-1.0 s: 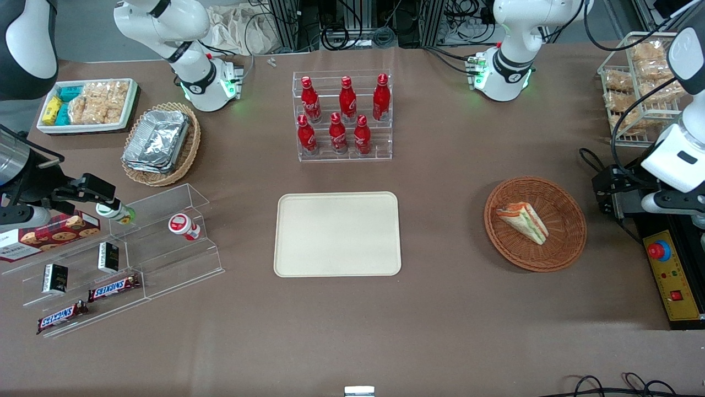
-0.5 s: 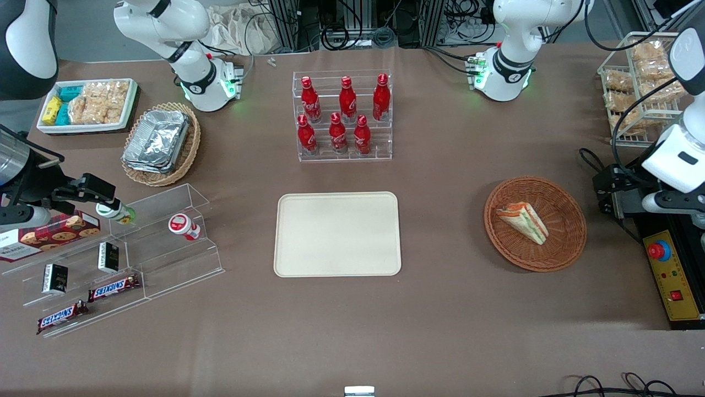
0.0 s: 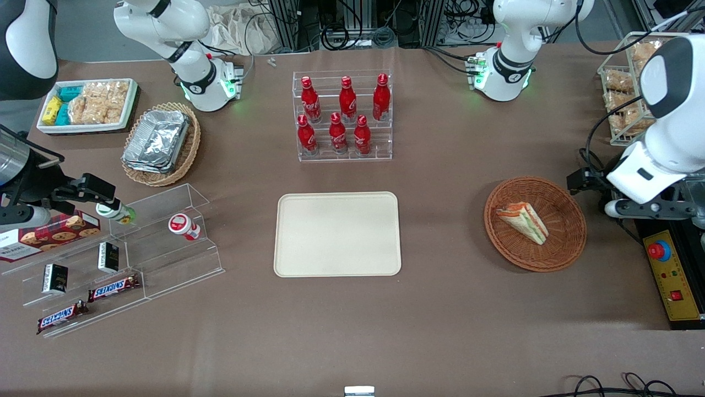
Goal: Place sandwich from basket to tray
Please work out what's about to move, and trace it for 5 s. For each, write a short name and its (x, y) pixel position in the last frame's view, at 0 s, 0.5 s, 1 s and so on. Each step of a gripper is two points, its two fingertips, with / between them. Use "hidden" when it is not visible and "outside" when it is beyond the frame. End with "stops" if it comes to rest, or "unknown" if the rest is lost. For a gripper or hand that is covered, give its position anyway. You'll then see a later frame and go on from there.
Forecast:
wrapped triangular sandwich: (524, 222) (524, 222) (524, 222) (524, 222) (525, 222) (529, 219) (562, 204) (540, 198) (477, 212) (413, 226) (382, 235)
gripper: (571, 192)/(614, 194) (547, 203)/(582, 197) (527, 217)/(551, 198) (518, 229)/(538, 210) (517, 233)/(534, 215) (528, 222)/(533, 218) (566, 208)/(570, 203) (538, 198)/(544, 196) (455, 191)/(461, 191) (393, 215)/(399, 215) (376, 232)/(381, 233)

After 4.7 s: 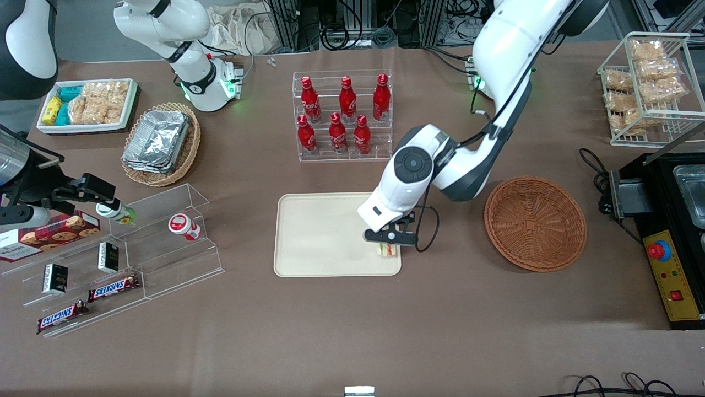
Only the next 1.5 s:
gripper: (380, 226)/(385, 226) (375, 232)/(384, 233) (377, 223)/(408, 225) (463, 208)/(503, 210)

